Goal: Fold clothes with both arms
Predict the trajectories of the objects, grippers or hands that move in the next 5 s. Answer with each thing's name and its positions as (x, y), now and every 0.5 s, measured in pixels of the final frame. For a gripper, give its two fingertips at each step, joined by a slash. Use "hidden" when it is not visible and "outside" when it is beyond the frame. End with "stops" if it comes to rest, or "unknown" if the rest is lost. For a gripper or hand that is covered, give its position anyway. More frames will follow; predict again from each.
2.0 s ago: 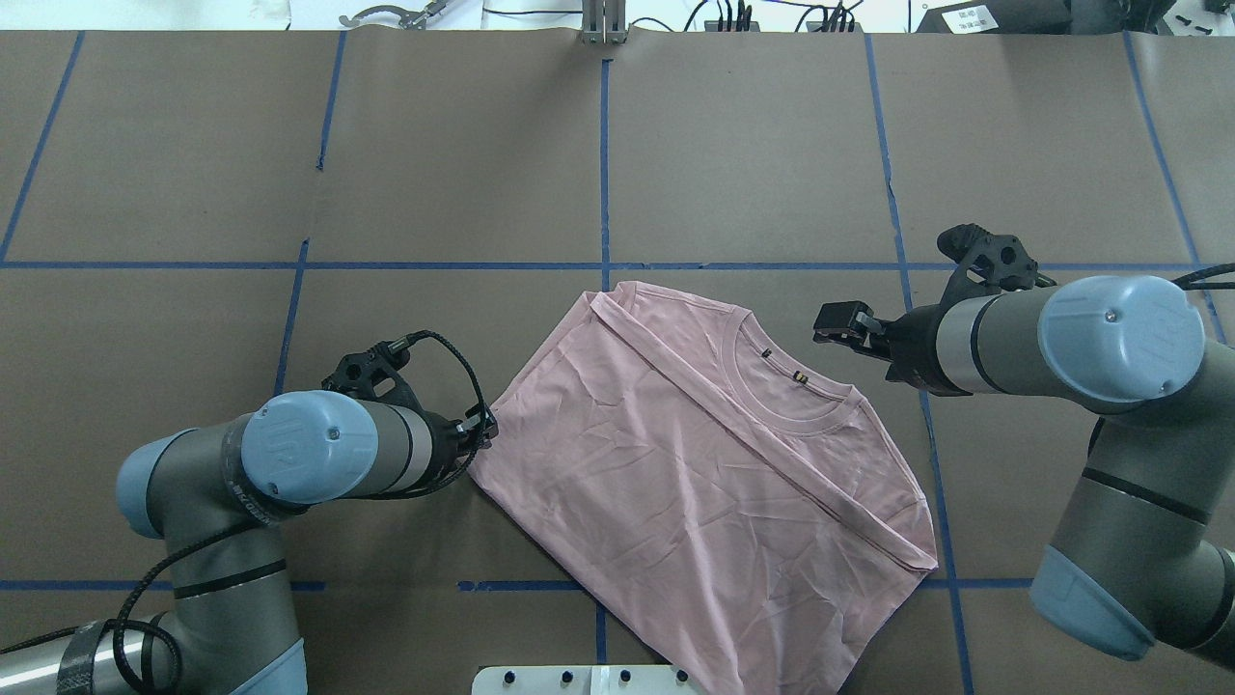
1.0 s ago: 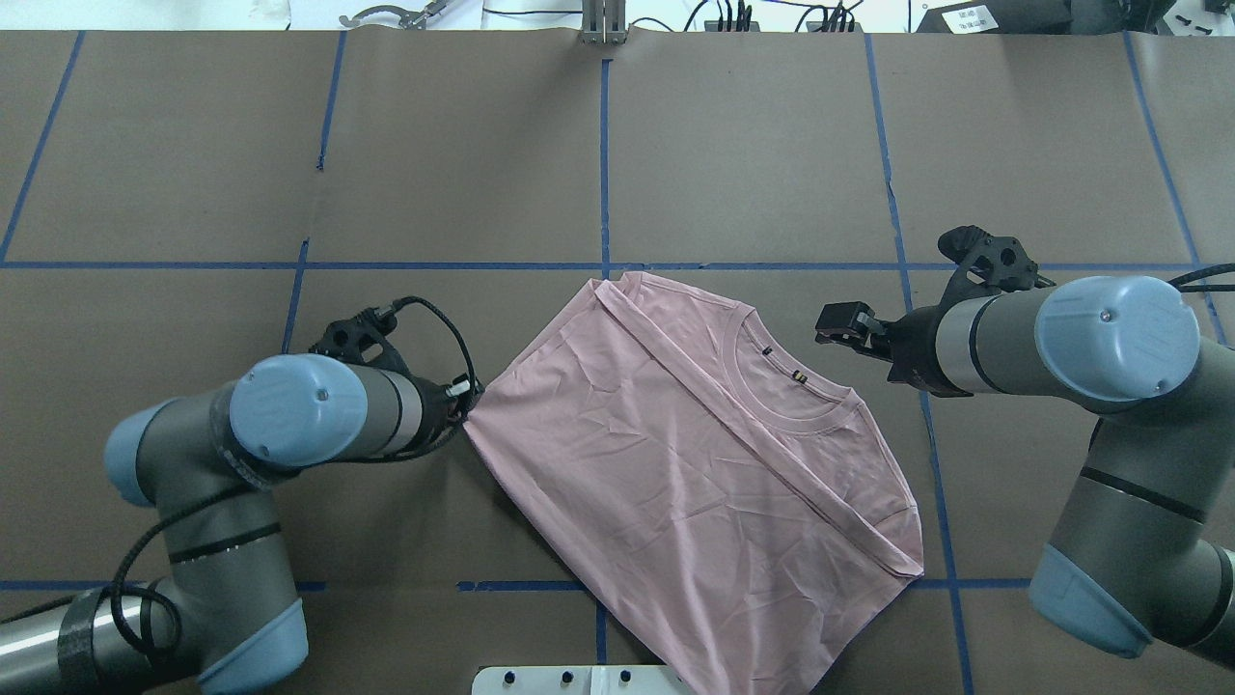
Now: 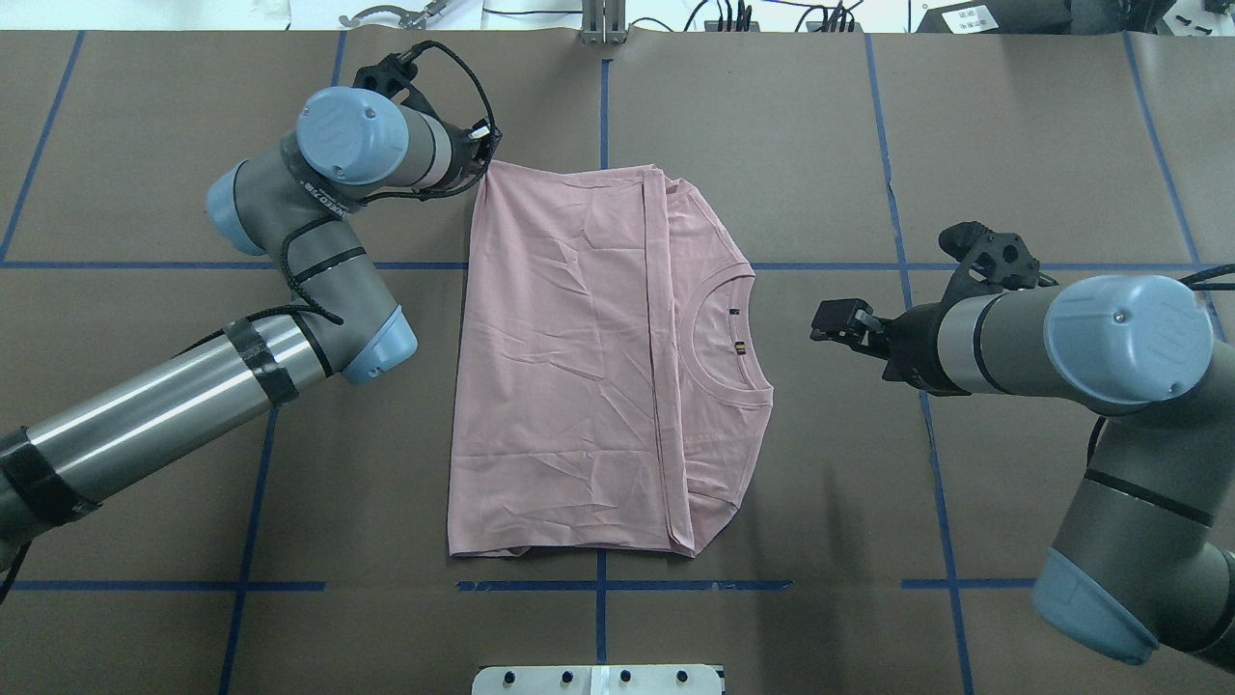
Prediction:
robot's left gripper: (479, 157)/(480, 156) (454, 165)/(467, 154) (448, 169)/(460, 158) (446, 171)/(459, 161) (446, 172)/(459, 161) (446, 170)/(459, 160) (446, 170)/(459, 159) (445, 170)/(458, 159) (422, 257)/(437, 242) (435, 442)/(457, 422) (441, 531)/(468, 508)
robot's right gripper: (803, 330)/(868, 368) (715, 384)/(775, 434) (651, 466)/(705, 510) (651, 491)/(700, 531) (664, 503)/(708, 539) (668, 507)/(709, 539) (677, 515)/(696, 530) (682, 518)/(682, 518) stops

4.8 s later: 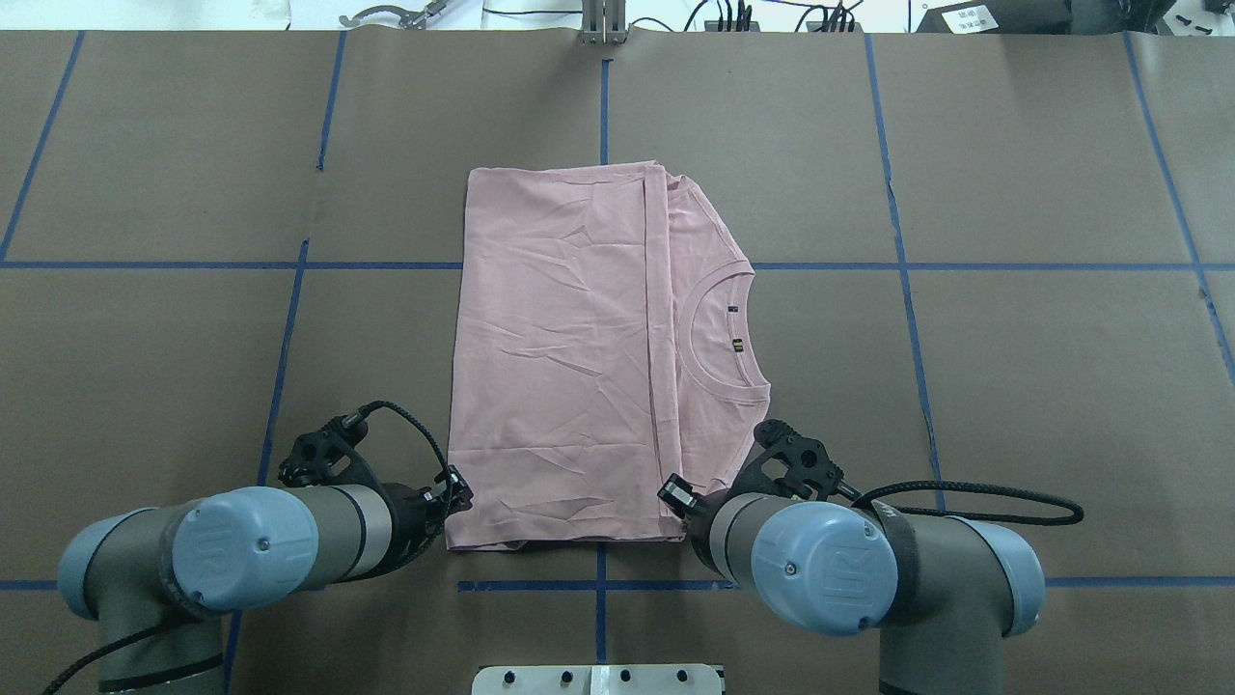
pink T-shirt: (596, 359) (596, 359) (596, 359) (596, 359) (596, 359) (602, 374) (611, 389) (608, 361) (606, 334) stops
robot's left gripper: (440, 518)/(467, 496) (442, 540)/(470, 518) (442, 543)/(469, 521) (443, 551)/(469, 530) (459, 545)/(460, 545) (465, 543)/(465, 542) (460, 560)/(460, 560) (461, 409)/(462, 408) (453, 286)/(454, 285) (457, 272)/(457, 271) (426, 230)/(436, 225)
robot's right gripper: (691, 515)/(691, 516) (689, 515)/(690, 515) (688, 515)/(688, 516) (689, 515)/(689, 516) (689, 515)/(690, 515) (692, 513)/(692, 514) (732, 529)/(733, 530) (713, 382)/(713, 383) (686, 271)/(686, 271) (674, 246)/(675, 247) (670, 197)/(677, 202)

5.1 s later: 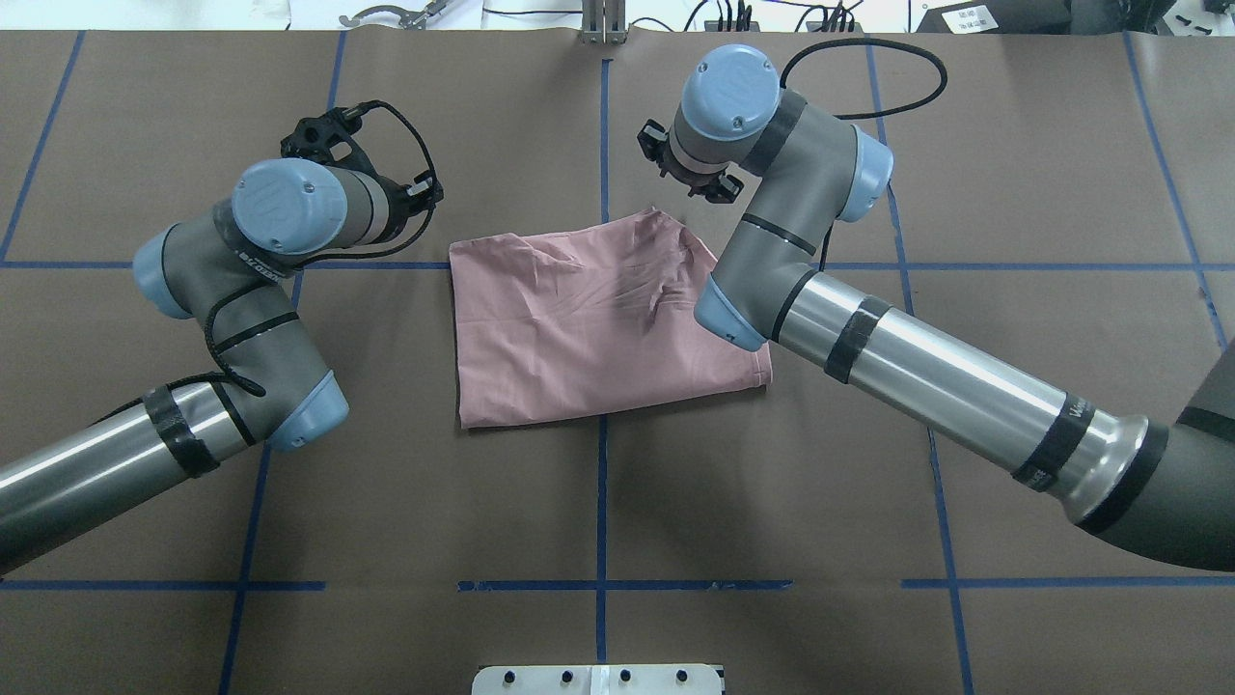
robot's left gripper: (407, 220)/(430, 207) (343, 202)/(402, 176) (102, 146)/(167, 149) outside outside outside outside outside stops
robot's right gripper: (669, 177)/(689, 190) (737, 132)/(795, 162) (994, 80)/(1060, 96) outside outside outside stops

